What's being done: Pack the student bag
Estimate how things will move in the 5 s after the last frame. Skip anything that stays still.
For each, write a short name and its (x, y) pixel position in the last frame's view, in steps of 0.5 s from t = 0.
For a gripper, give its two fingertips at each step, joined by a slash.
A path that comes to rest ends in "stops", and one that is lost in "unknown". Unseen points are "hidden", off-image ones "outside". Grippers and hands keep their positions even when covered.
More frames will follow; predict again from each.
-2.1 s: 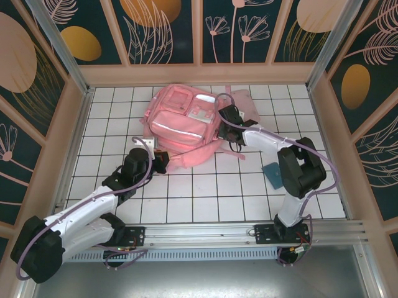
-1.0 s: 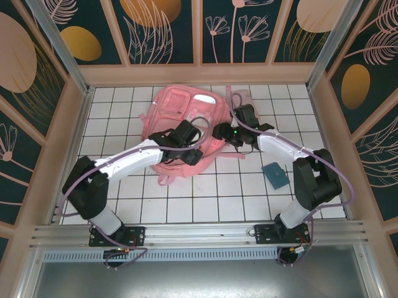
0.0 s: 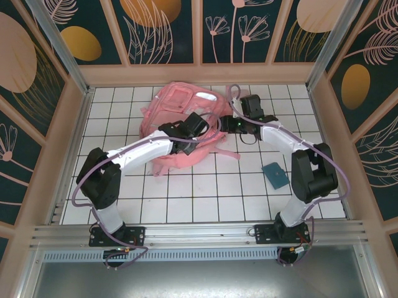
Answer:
pink backpack: (184, 125) (183, 122) (179, 125) (174, 129) (170, 131) (173, 130) (175, 130) (180, 126) (183, 123) (183, 121) (183, 120)
robot's left gripper: (185, 138)/(186, 139) (185, 128)/(186, 129) (180, 130)/(181, 131) (175, 133)/(177, 134) (175, 133)/(177, 134) (175, 132)/(177, 133) (179, 131)/(180, 132) (173, 125)/(188, 128) (172, 129)/(185, 138) (181, 136)/(187, 143) (183, 134)/(184, 135)
robot's right gripper: (218, 125)/(225, 125) (205, 138)/(214, 142) (196, 139)/(205, 143) (209, 123)/(217, 124) (199, 124)/(204, 121) (199, 121)/(199, 121) (196, 142)/(196, 141) (205, 138)/(205, 138) (217, 128)/(217, 127) stops

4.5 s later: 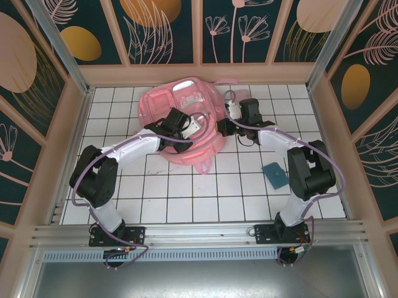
robot's left gripper: (181, 136)/(187, 143) (183, 134)/(184, 135) (179, 124)/(179, 124) (179, 122)/(179, 122) (180, 126)/(180, 126) (179, 128)/(180, 128) (177, 134)/(178, 134) (170, 124)/(184, 130) (181, 146)/(190, 147) (183, 151)/(190, 151) (188, 149)/(188, 149)
robot's right gripper: (217, 125)/(217, 125) (218, 125)/(218, 125) (214, 122)/(214, 122) (202, 135)/(202, 135) (196, 141)/(202, 139) (207, 114)/(214, 120) (197, 119)/(202, 126) (198, 126)/(199, 126) stops

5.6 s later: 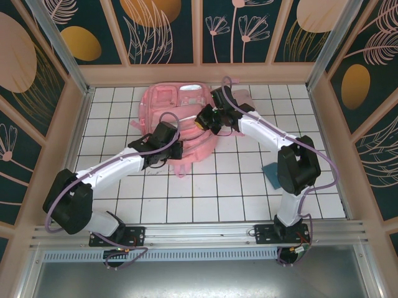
pink backpack: (178, 122) (178, 120) (181, 124) (181, 124) (182, 124) (182, 124) (182, 124) (183, 124) (185, 122) (188, 120) (191, 123)
robot's left gripper: (178, 148)/(179, 148) (172, 145)/(172, 145) (163, 151)/(163, 151) (175, 149)/(184, 150) (176, 154)/(185, 155) (180, 152)/(185, 152) (181, 148)/(181, 148) (166, 148)/(167, 148) (151, 140)/(152, 140) (151, 130)/(151, 130) (157, 131)/(158, 131)
robot's right gripper: (198, 123)/(198, 123) (198, 123)/(198, 123) (203, 132)/(204, 132) (203, 131)/(203, 131) (201, 129)/(201, 129) (200, 127)/(200, 127) (201, 126)/(201, 126) (204, 123)/(204, 124) (206, 122)/(206, 122) (206, 122)/(206, 122) (209, 120)/(218, 125)

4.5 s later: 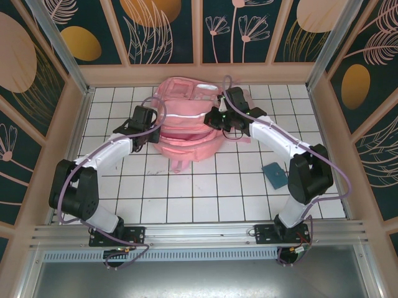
pink backpack: (188, 120) (191, 123) (193, 125) stops
robot's left gripper: (151, 130)/(151, 130) (157, 131)/(158, 131) (161, 137)/(162, 137) (162, 132)/(162, 133) (142, 135)/(152, 134) (147, 157)/(154, 149) (153, 154)/(158, 146) (157, 152)/(159, 148) (158, 149)/(158, 147) (155, 142)/(155, 141) (154, 140)/(154, 139)
robot's right gripper: (206, 121)/(206, 122) (208, 121)/(218, 125) (183, 127)/(193, 123) (177, 135)/(181, 128) (172, 140)/(178, 131) (169, 147)/(176, 136) (170, 149)/(176, 138) (171, 148)/(176, 139) (171, 147)/(176, 139) (169, 143)/(174, 135) (172, 139)/(172, 139)

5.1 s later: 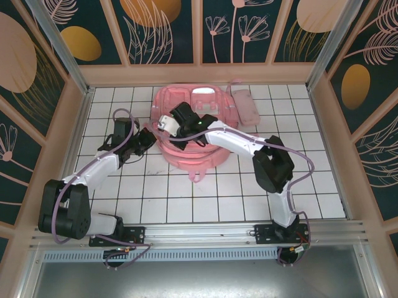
robot's left gripper: (154, 138)/(154, 138) (153, 132)/(153, 132) (146, 132)/(147, 132) (147, 129)/(148, 129) (152, 125)/(152, 125) (154, 125)/(154, 125) (153, 126)/(153, 126) (152, 122)/(152, 122) (137, 121)/(148, 117) (130, 127)/(147, 120) (132, 130)/(150, 122)
robot's right gripper: (173, 139)/(173, 138) (173, 139)/(173, 139) (170, 137)/(170, 137) (170, 140)/(171, 137) (167, 141)/(172, 133) (167, 148)/(171, 140) (172, 143)/(172, 143) (176, 144)/(176, 144) (182, 135)/(192, 124) (238, 106)/(254, 109) (235, 103)/(248, 107)

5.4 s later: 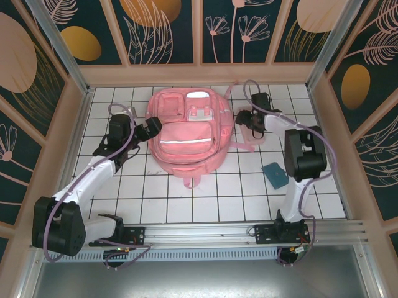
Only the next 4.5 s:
pink pencil case: (251, 125) (249, 136) (248, 146) (247, 156) (245, 153) (243, 151) (247, 149) (251, 144) (252, 137) (252, 131)
robot's left gripper: (141, 129)/(158, 122) (179, 136)/(194, 131) (228, 147)/(238, 144) (234, 161)/(241, 159) (235, 161)/(238, 160) (232, 162)/(235, 161) (231, 163)/(236, 161) (217, 143)/(228, 140) (184, 137)/(202, 145) (180, 146)/(190, 158)
robot's right gripper: (240, 120)/(253, 125) (242, 145)/(256, 152) (246, 147)/(260, 155) (245, 151)/(258, 159) (243, 150)/(255, 159) (238, 148)/(248, 156) (241, 156)/(248, 159) (250, 148)/(255, 150) (249, 141)/(254, 143) (248, 139)/(253, 141)

